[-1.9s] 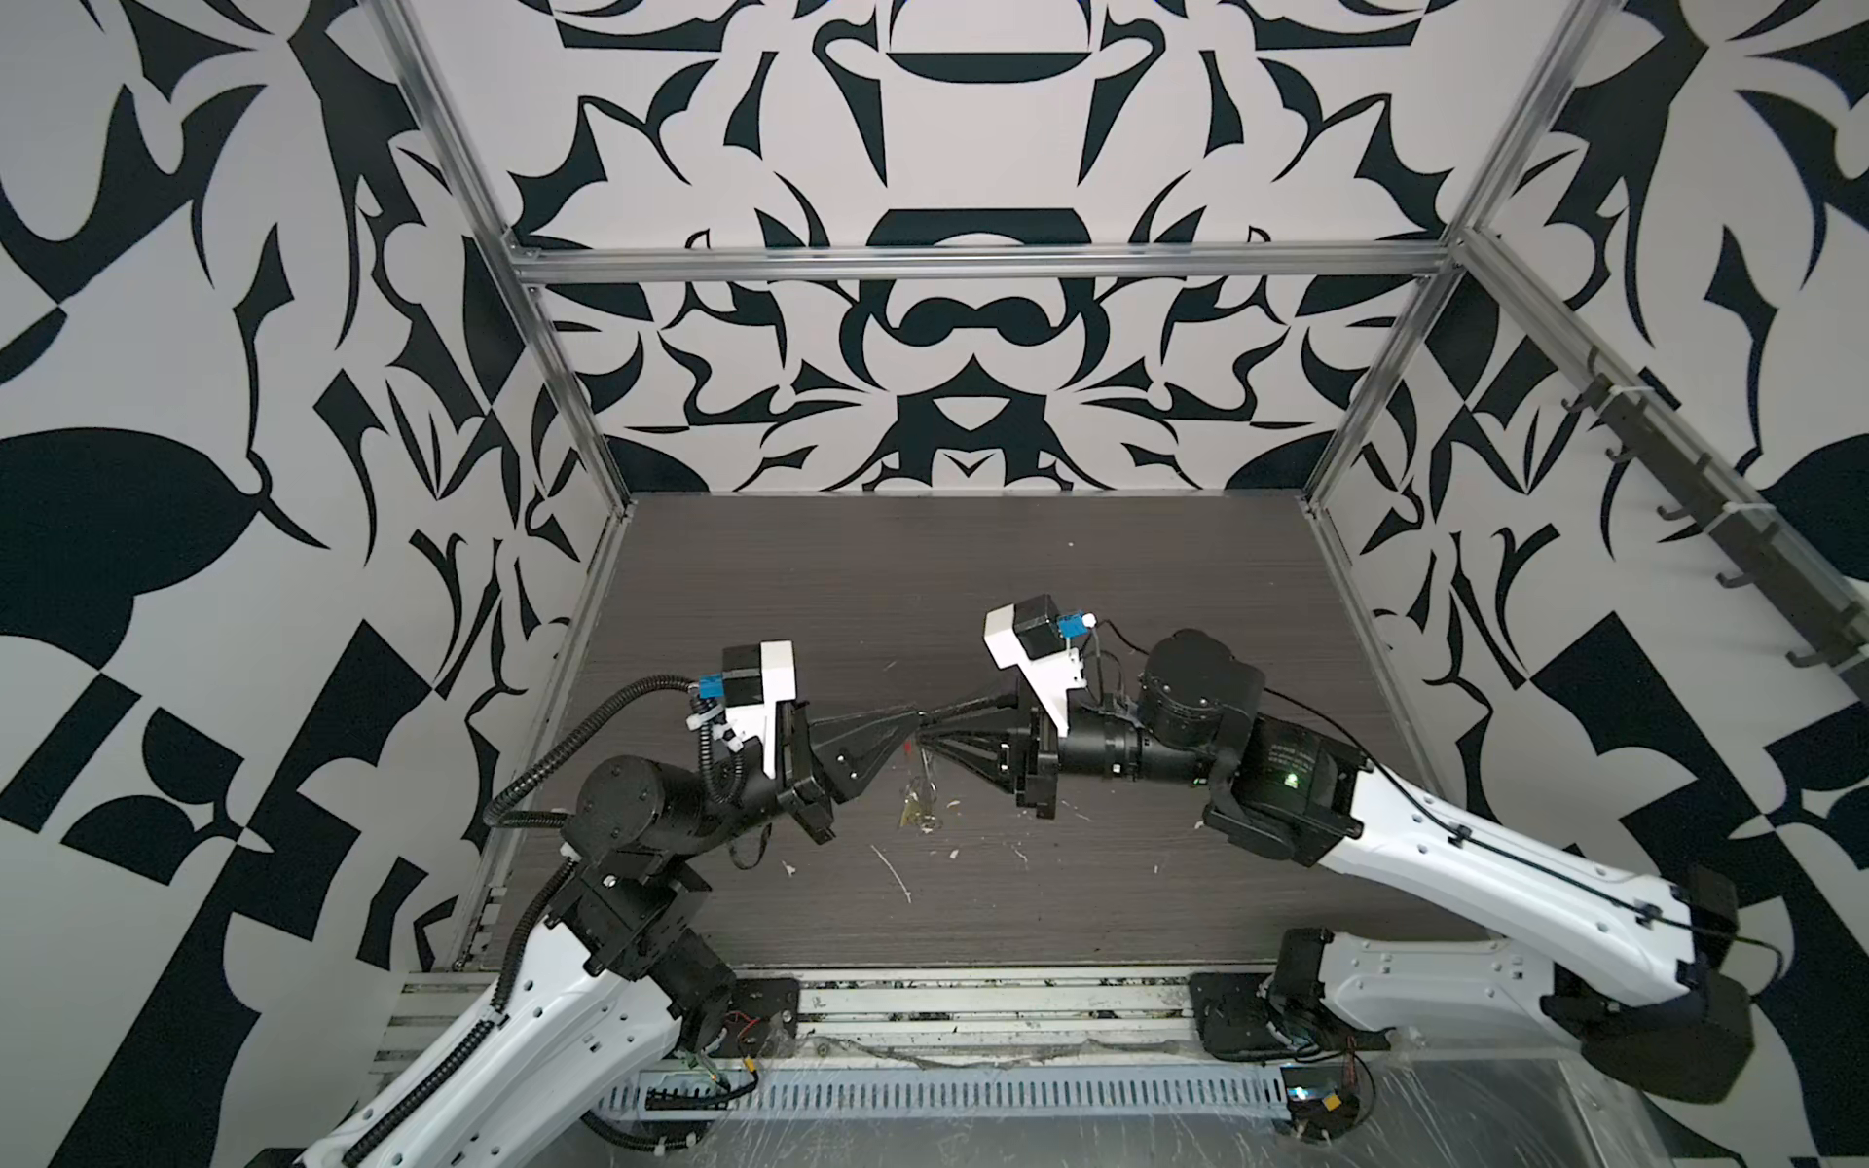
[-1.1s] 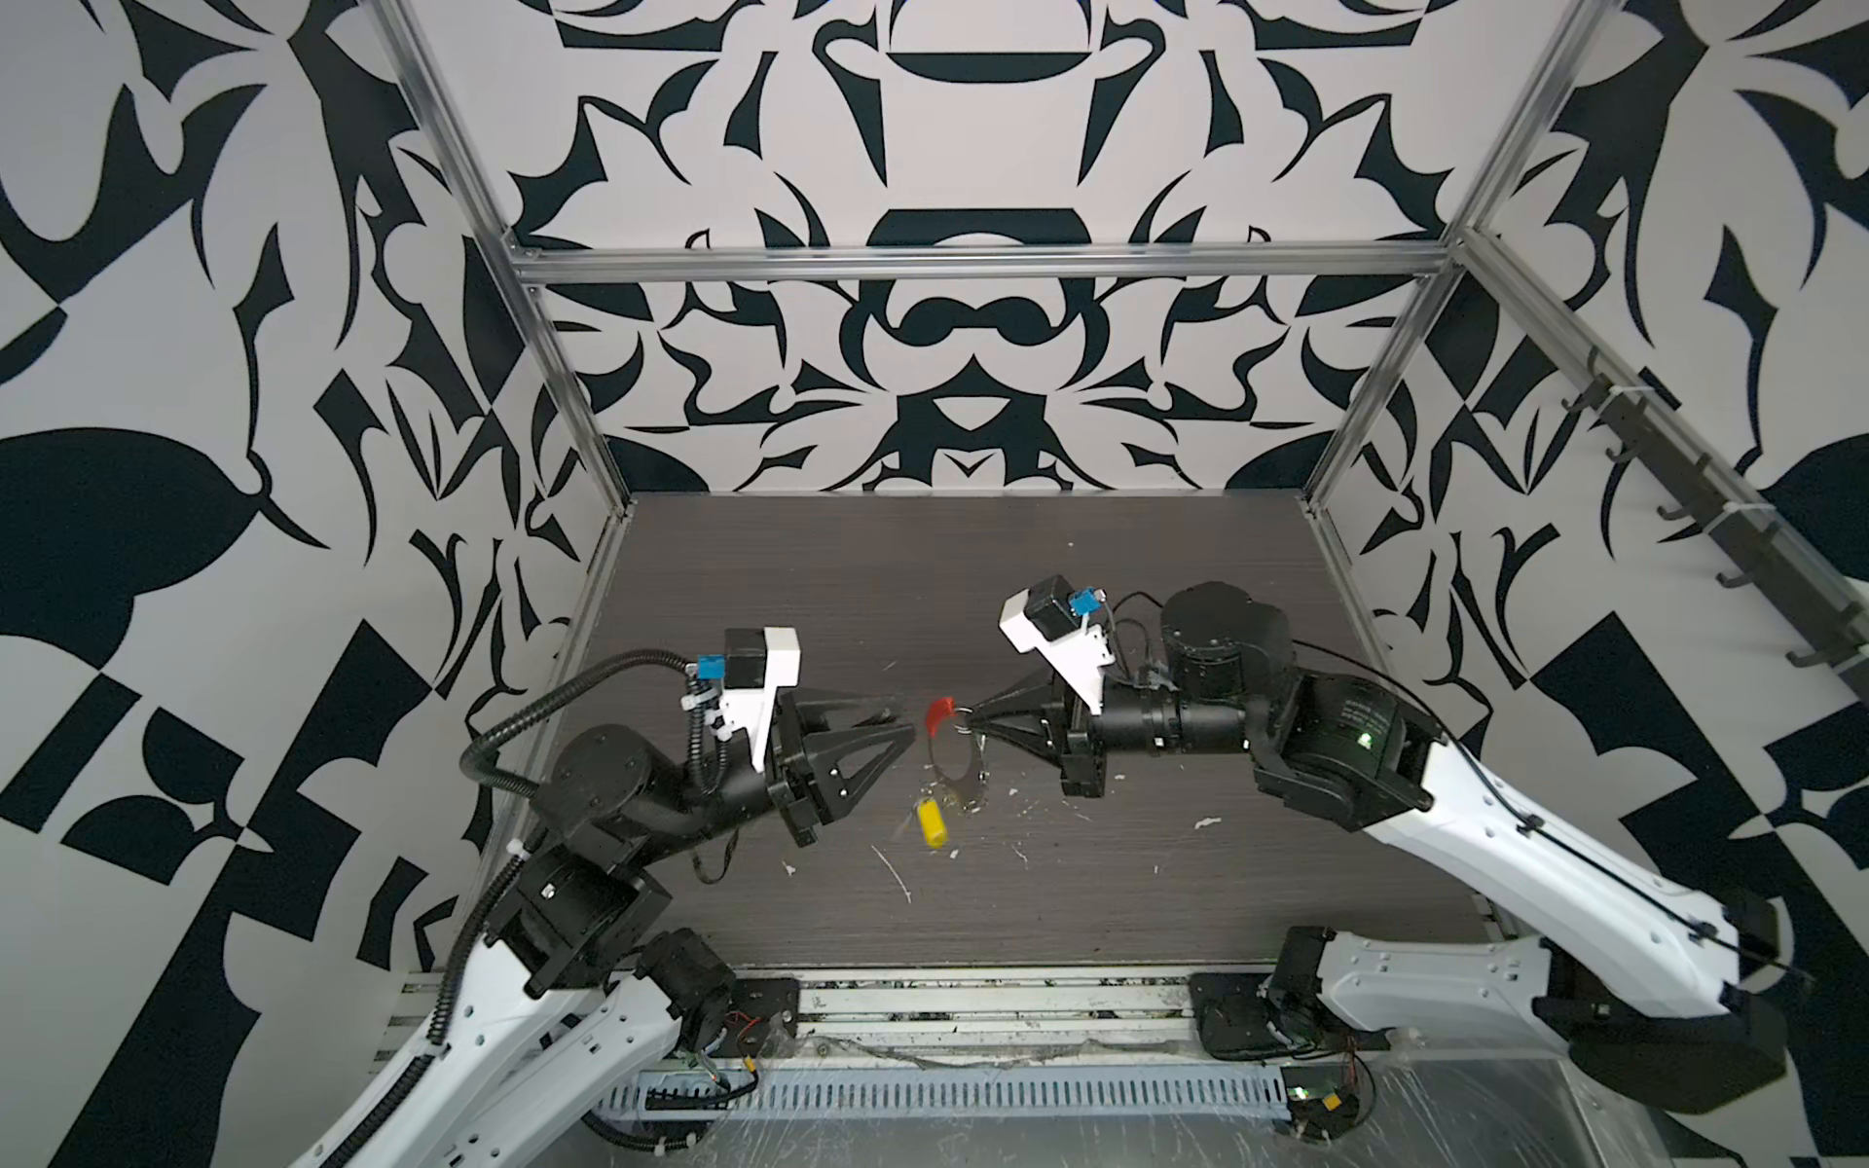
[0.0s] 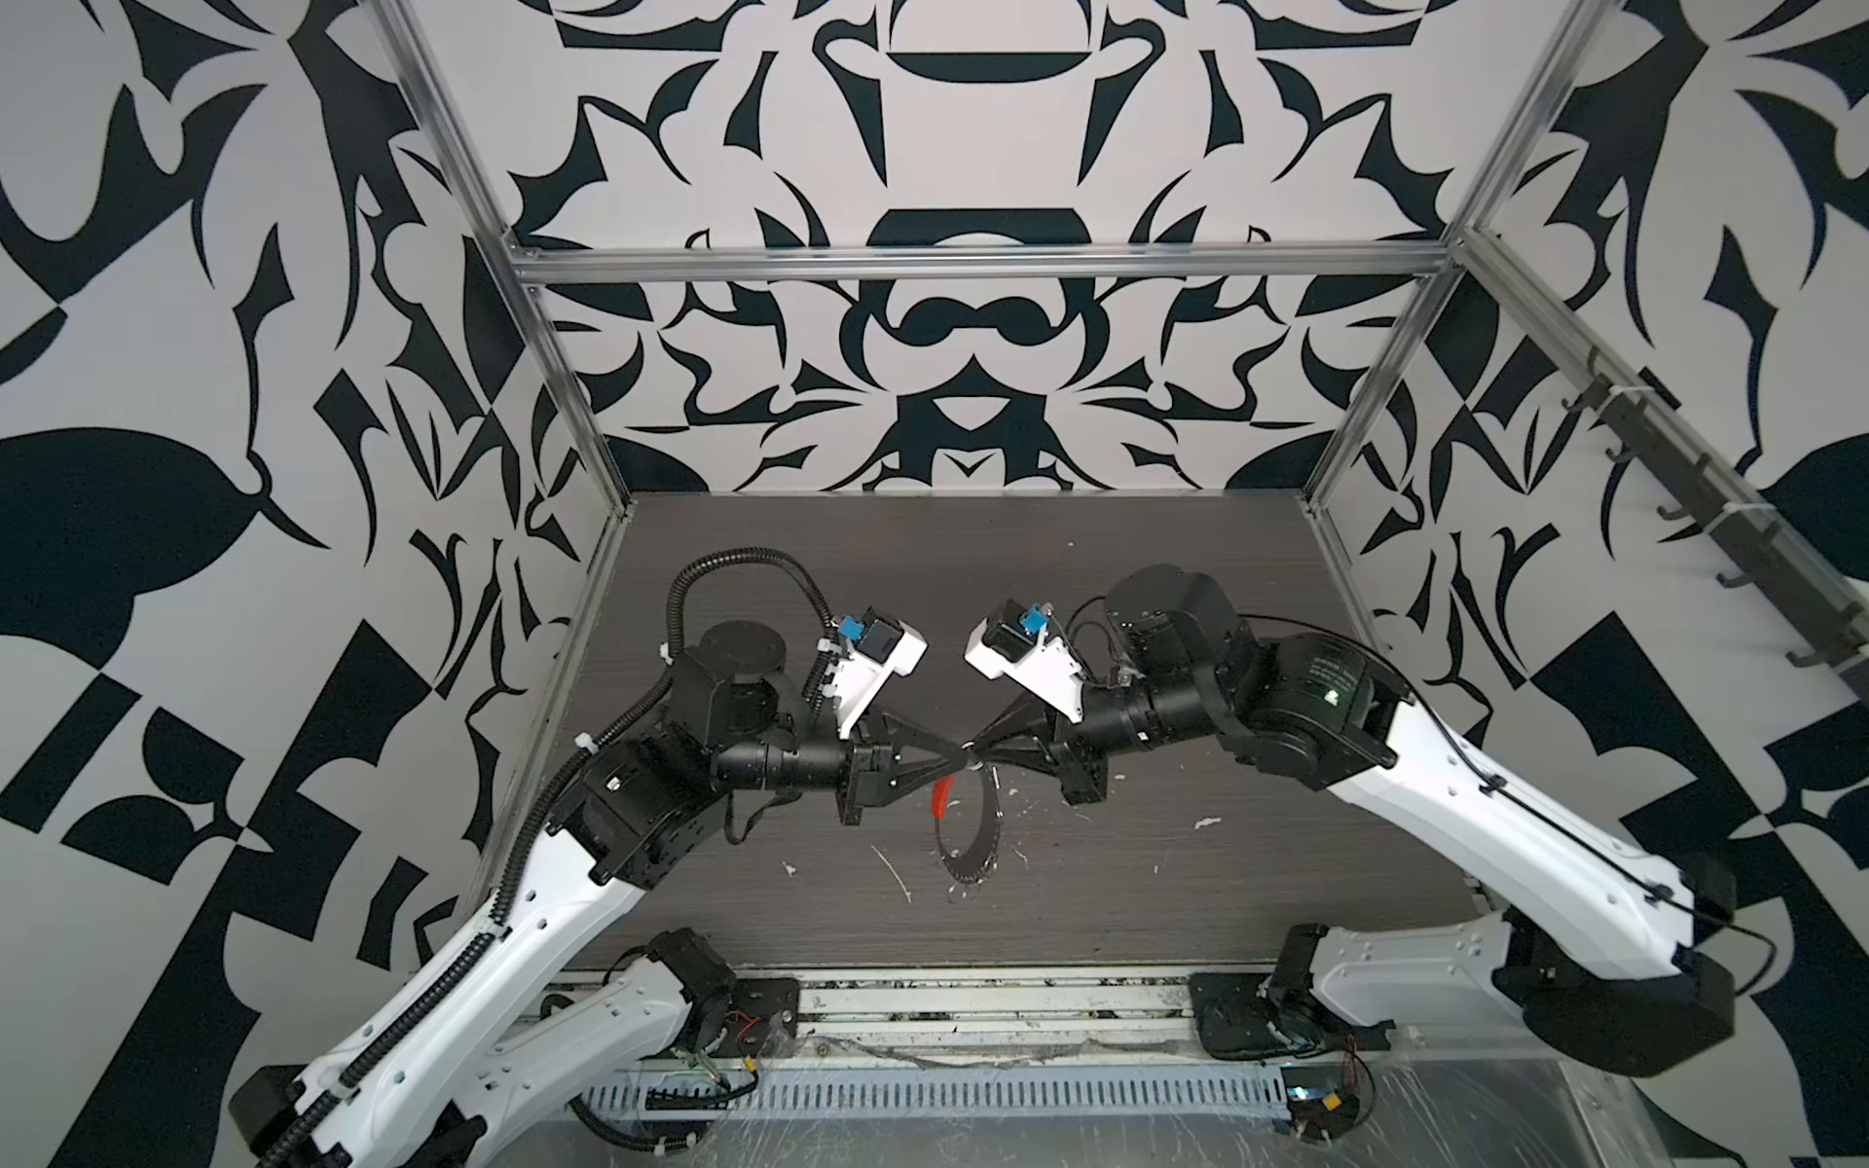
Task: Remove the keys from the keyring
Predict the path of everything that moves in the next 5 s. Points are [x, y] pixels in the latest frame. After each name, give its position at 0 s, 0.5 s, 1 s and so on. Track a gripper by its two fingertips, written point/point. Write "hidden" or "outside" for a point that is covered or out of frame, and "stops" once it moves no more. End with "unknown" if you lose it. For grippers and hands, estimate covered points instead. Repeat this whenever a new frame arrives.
large metal keyring with red sleeve: [964, 823] [933, 769] [954, 734] [930, 776] [938, 735] [935, 744] [908, 737] [926, 742] [889, 753] [906, 751] [926, 748]
key with yellow head: [961, 885] [938, 815] [972, 783] [920, 871] [929, 784] [919, 800] [865, 796] [915, 804] [856, 820] [910, 810] [945, 796]
key with green head: [981, 870] [935, 790] [949, 737] [944, 743] [946, 737] [938, 736] [919, 768] [943, 768] [1018, 762] [1045, 760] [1051, 752]
robot's left gripper: [964, 757]/[965, 758] [919, 743]/[919, 743] [933, 708]/[933, 708] [929, 707]/[929, 708] [934, 709]/[934, 709] [933, 708]/[933, 709] [932, 706]/[932, 707] [922, 709]/[922, 710] [899, 713]/[899, 713] stops
robot's right gripper: [974, 753]/[974, 753] [1004, 746]/[1016, 699] [984, 753]/[993, 705] [969, 754]/[978, 707] [951, 746]/[956, 722] [953, 724]/[953, 723] [914, 769]/[915, 769] [953, 760]/[954, 759] [1032, 742]/[1032, 742] [1058, 754]/[1059, 754] [1057, 744]/[1079, 744]

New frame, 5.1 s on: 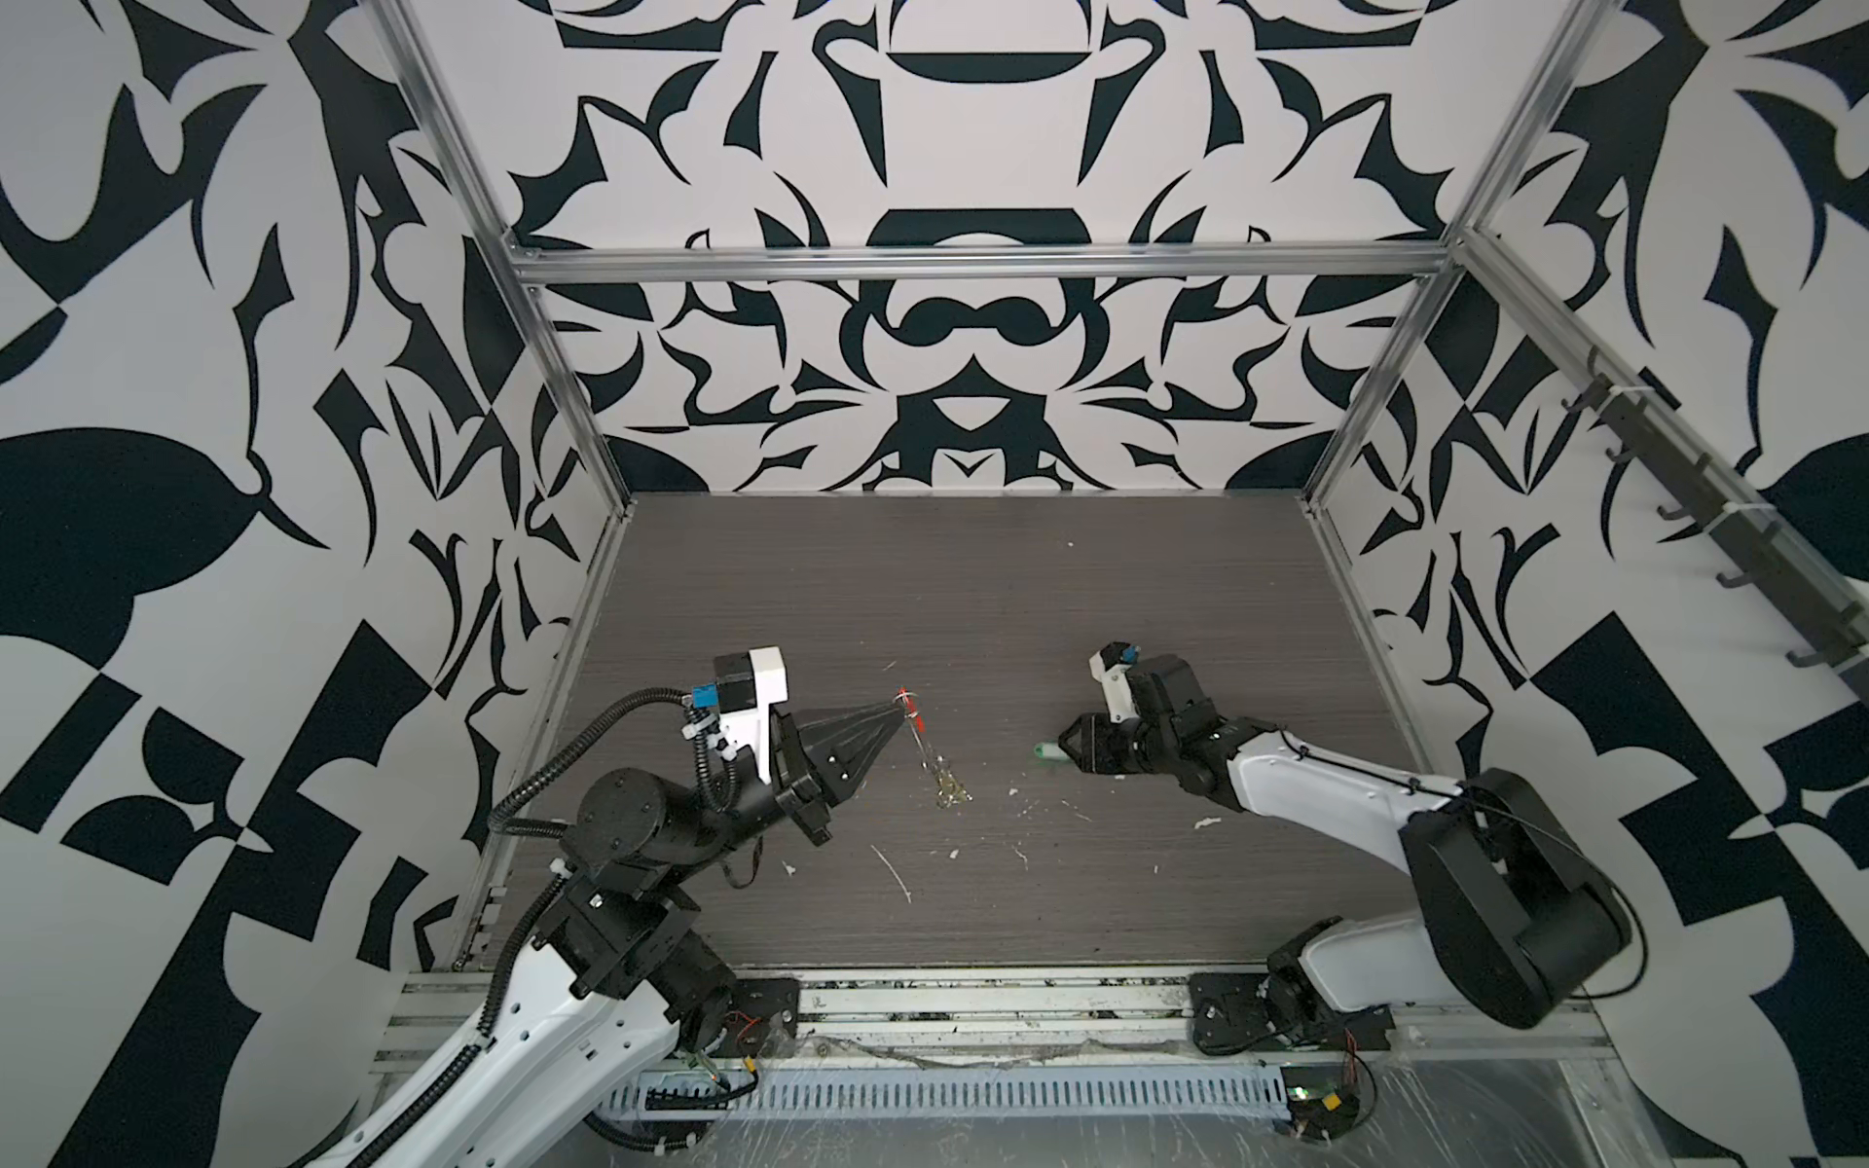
large metal keyring with red sleeve: [929, 748] [891, 718] [891, 698] [913, 679] [910, 694] [925, 701] [930, 704] [934, 695] [932, 698] [912, 703] [892, 709]
key with yellow head: [949, 794] [867, 771] [879, 762] [906, 732] [897, 754] [924, 753] [927, 759] [935, 757] [937, 762] [954, 762] [971, 762]
robot's left gripper: [903, 711]/[903, 711] [895, 680]/[895, 680] [891, 650]/[891, 650] [895, 646]/[896, 646] [905, 653]/[905, 653] [914, 660]/[914, 661] [921, 662]/[921, 663] [922, 660]/[922, 660] [917, 662]/[917, 662] [872, 669]/[872, 669] [794, 689]/[816, 700]
robot's right gripper: [1060, 742]/[1084, 742] [1038, 714]/[1066, 702] [981, 776]/[997, 747] [965, 778]/[980, 750] [958, 757]/[973, 731] [950, 743]/[967, 716] [929, 755]/[946, 722] [919, 756]/[931, 732] [927, 742]/[928, 740] [948, 740]/[948, 739] [965, 737]/[965, 737]

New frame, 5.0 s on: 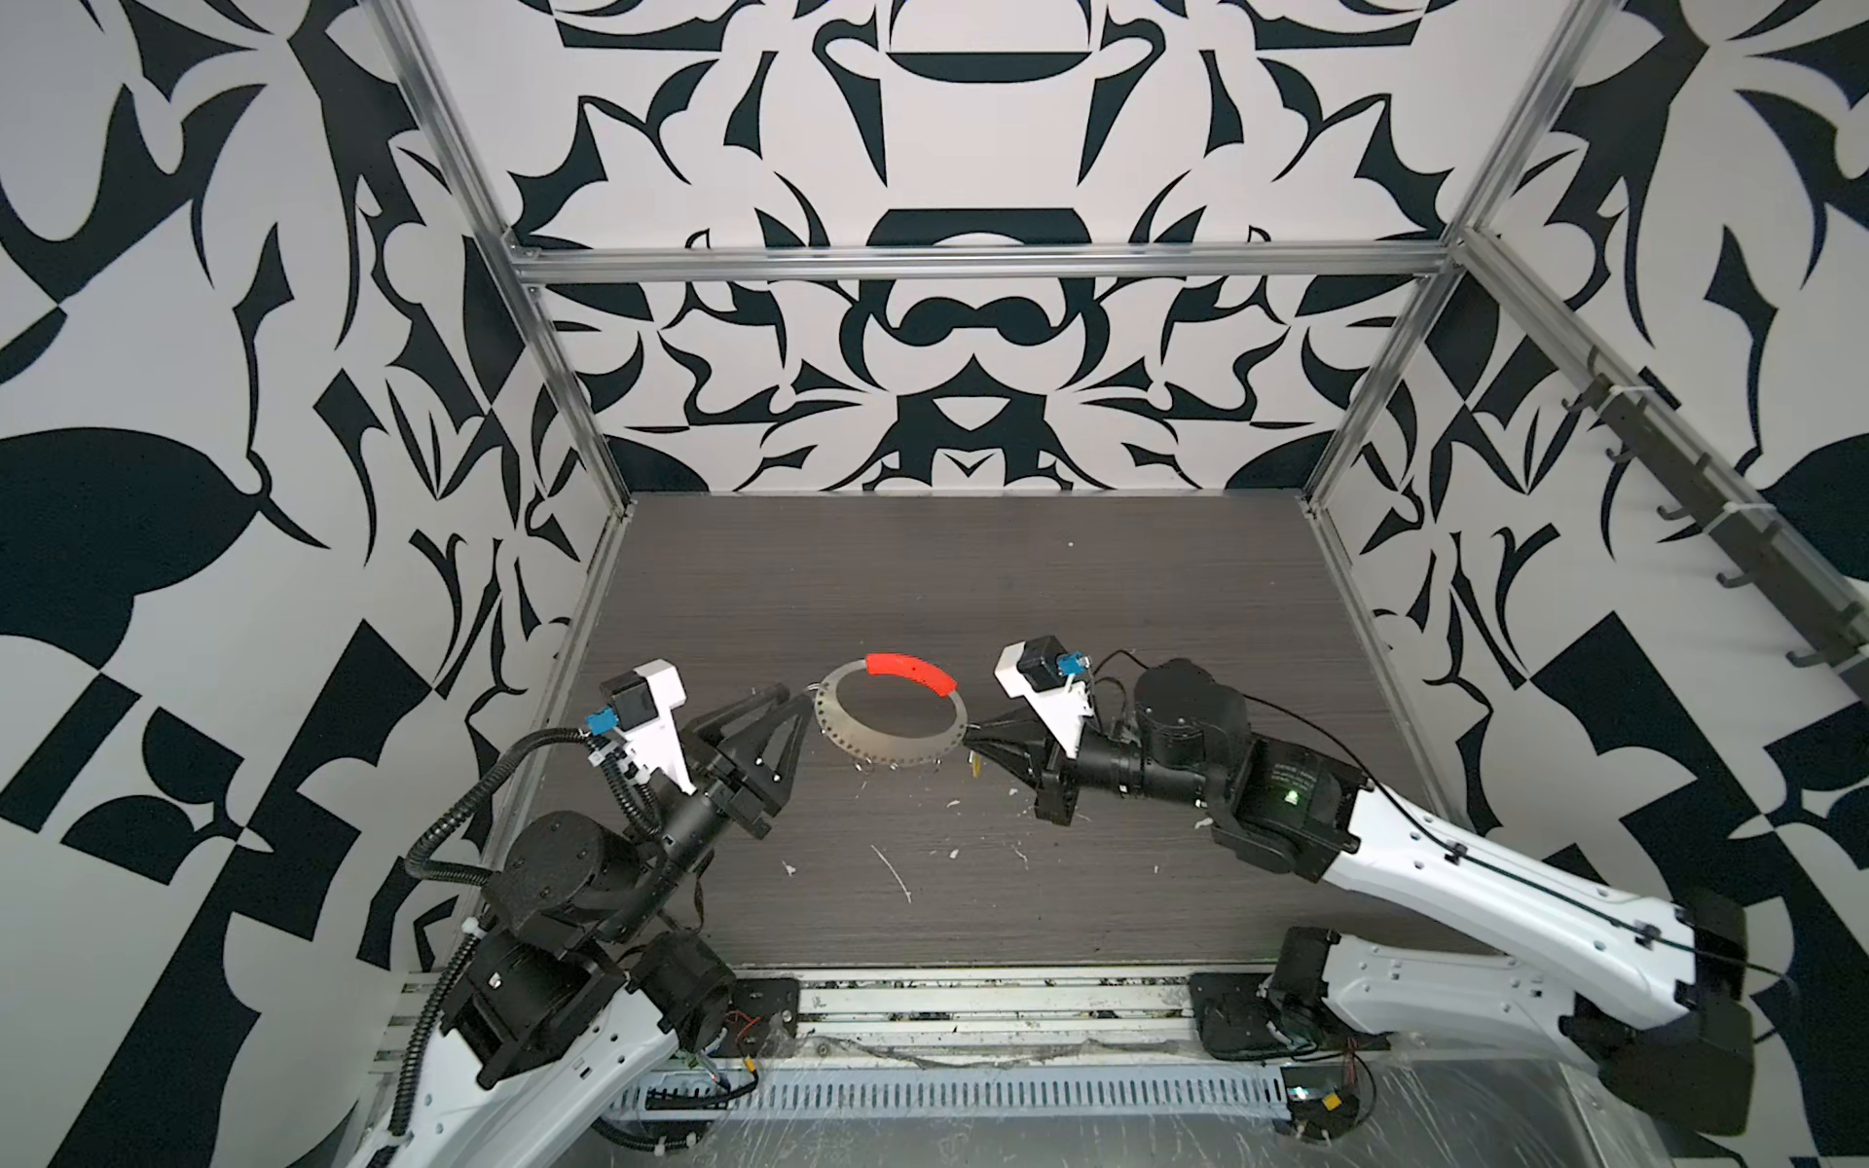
large metal keyring with red sleeve: [891, 710] [923, 748] [914, 777] [919, 781] [923, 785] [927, 791] [934, 799] [940, 798] [947, 797] [973, 797] [963, 797]
key with yellow head: [972, 762] [974, 783] [975, 809] [975, 810] [975, 811] [975, 812] [975, 812] [970, 807] [970, 799] stops
robot's left gripper: [790, 690]/[813, 701] [822, 690]/[846, 706] [950, 728]/[960, 748] [967, 756]/[971, 774] [970, 767]/[975, 784] [971, 764]/[978, 781] [973, 771]/[973, 772] [968, 762]/[968, 762] [963, 754]/[963, 754] [960, 747]/[960, 747] [942, 748]/[952, 767]
robot's right gripper: [965, 737]/[966, 736] [972, 750]/[973, 749] [967, 791]/[967, 791] [965, 794]/[965, 794] [967, 791]/[967, 791] [965, 791]/[965, 791] [965, 788]/[965, 788] [963, 779]/[963, 779] stops

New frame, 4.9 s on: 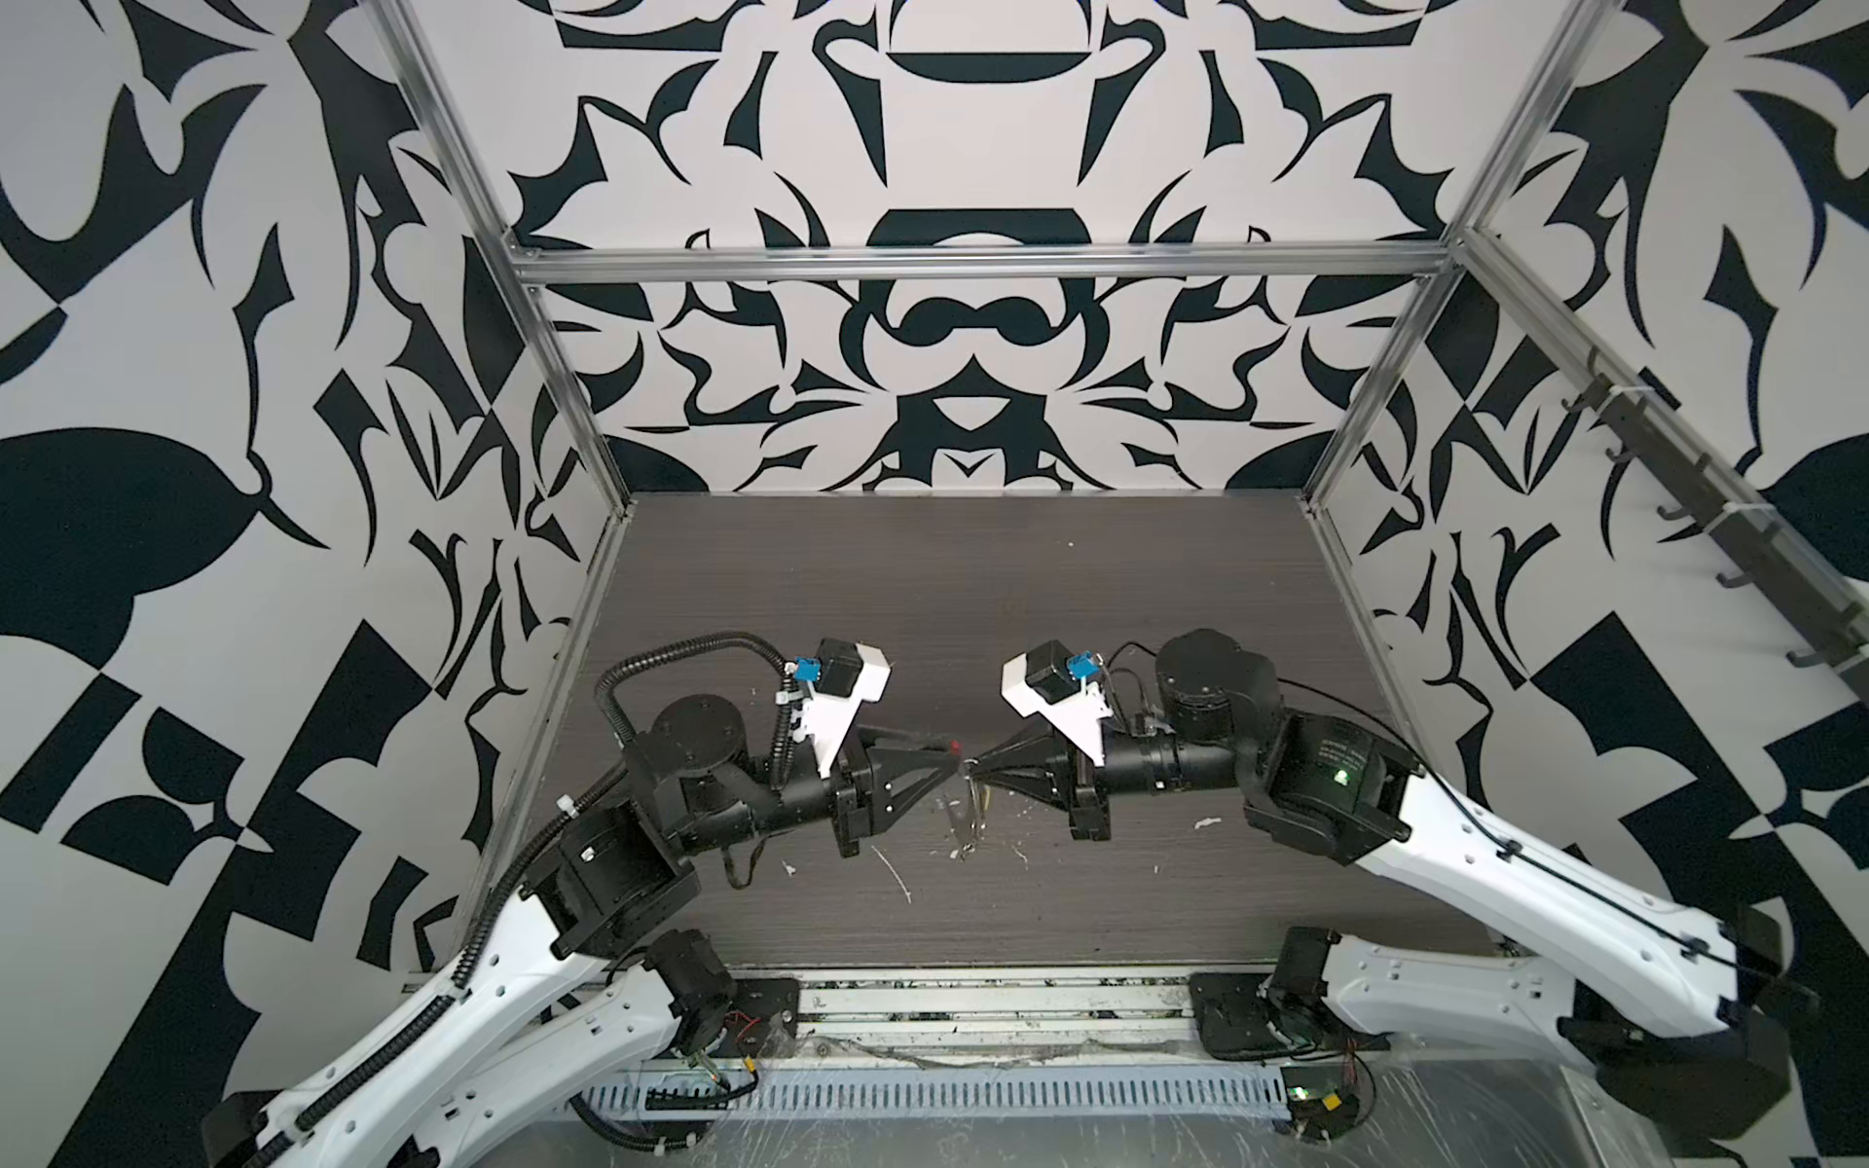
key with yellow head: [981, 794] [981, 794] [983, 794] [986, 793] [987, 791] [992, 796] [990, 787] [985, 791] [980, 783] [959, 770] [954, 750]
robot's right gripper: [974, 769]/[974, 769] [974, 773]/[974, 773] [978, 775]/[978, 775] [978, 769]/[978, 769] [979, 769]/[979, 769] [978, 769]/[978, 769] [977, 767]/[977, 767] [976, 766]/[976, 765] [974, 762]/[974, 762] [1009, 760]/[1013, 725] [998, 720]/[1006, 689]

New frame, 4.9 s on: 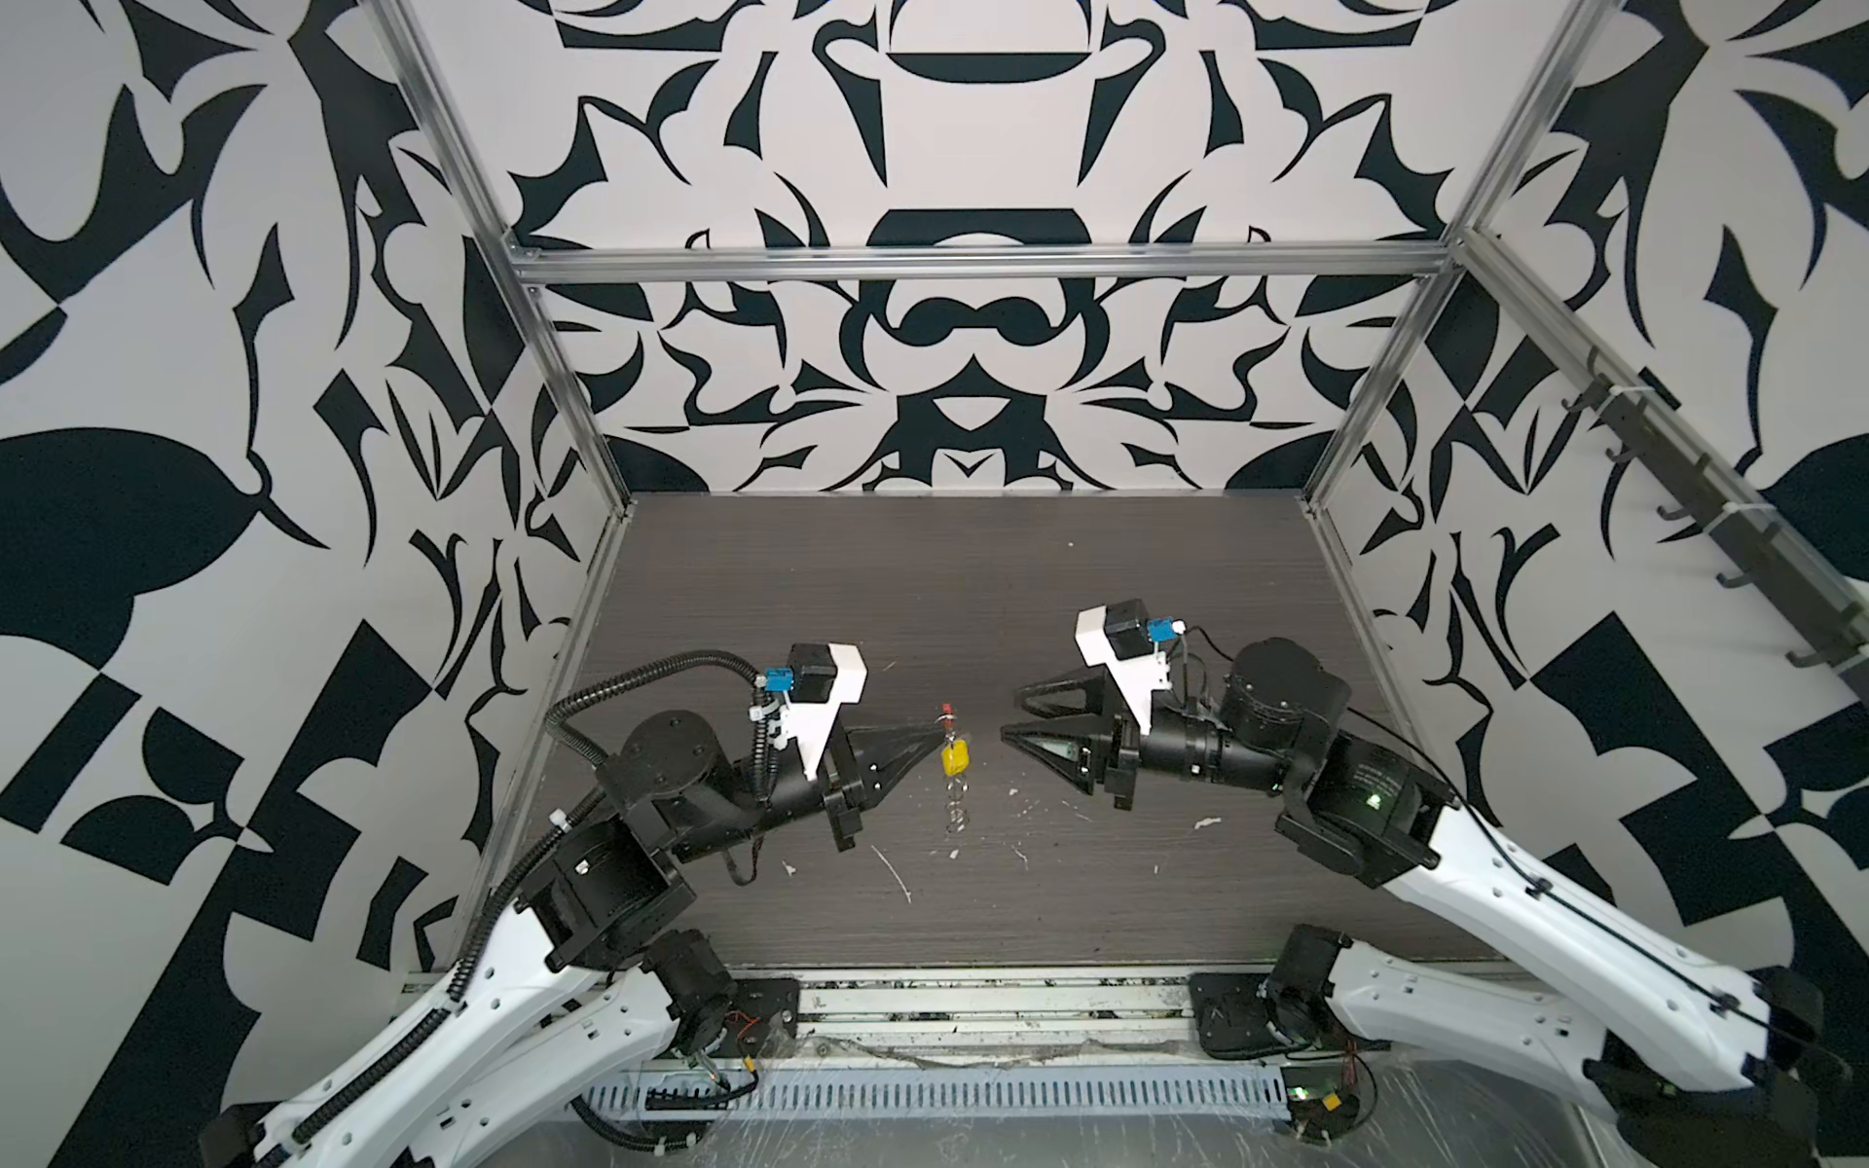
large metal keyring with red sleeve: [952, 768] [964, 759] [959, 749] [956, 747] [964, 771] [970, 792] [974, 797] [981, 797] [940, 758] [946, 746] [956, 745]
key with yellow head: [955, 753] [952, 742] [955, 738] [961, 741] [975, 764] [986, 784] [982, 789] [984, 788] [952, 752] stops
robot's left gripper: [944, 731]/[944, 731] [949, 716]/[949, 717] [951, 708]/[951, 708] [954, 709]/[954, 709] [928, 708]/[943, 736] [969, 740]/[980, 759] [974, 753]/[981, 764] [981, 759]/[981, 759] [941, 720]/[942, 720] stops
robot's right gripper: [1003, 731]/[1011, 699] [976, 708]/[981, 678] [963, 712]/[965, 698] [963, 707]/[963, 707] [984, 717]/[984, 717] [990, 758]/[990, 757] [991, 763]/[991, 763] [989, 759]/[990, 757] [1017, 727]/[1028, 696] [979, 712]/[988, 682] [963, 711]/[967, 688]

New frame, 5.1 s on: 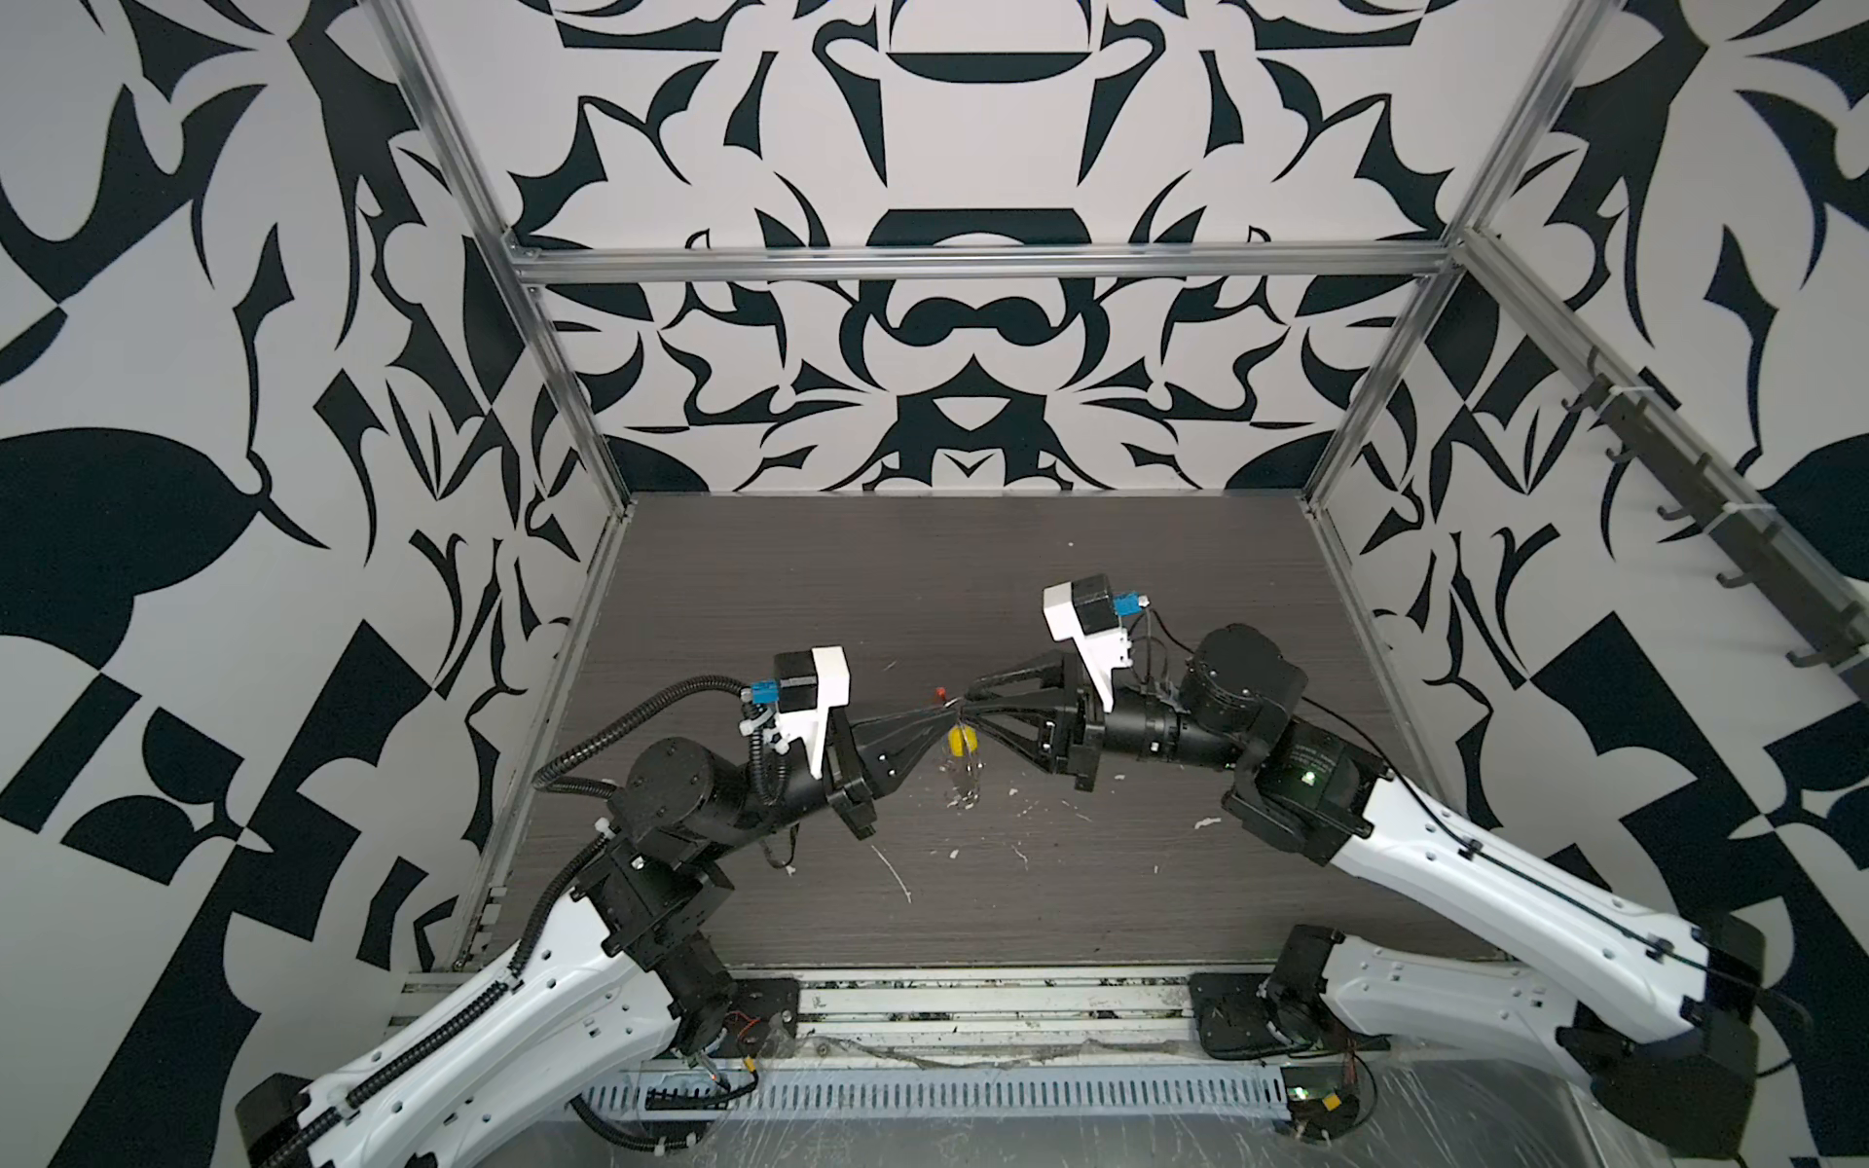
large metal keyring with red sleeve: [958, 745] [960, 749] [970, 757] [972, 773] [972, 786] [967, 787] [979, 807] [978, 800] [964, 756] [972, 710] [996, 733]
key with yellow head: [961, 739] [956, 741] [967, 746] [979, 764] [990, 773] [989, 782] [984, 793] [978, 791] [962, 744] [961, 698] [984, 718]
robot's left gripper: [954, 712]/[954, 712] [954, 712]/[954, 712] [943, 704]/[954, 729] [945, 717]/[956, 745] [977, 744]/[985, 763] [962, 737]/[973, 761] [970, 743]/[981, 763] [981, 760]/[981, 760] [944, 724]/[944, 724] [950, 669]/[951, 669] [978, 689]/[978, 690]
robot's right gripper: [963, 712]/[966, 692] [963, 708]/[963, 708] [970, 716]/[970, 716] [984, 725]/[984, 725] [993, 747]/[993, 747] [990, 755]/[990, 755] [990, 763]/[990, 763] [991, 759]/[991, 759] [1015, 739]/[1025, 709] [999, 723]/[1017, 691] [1011, 722]/[1032, 690]

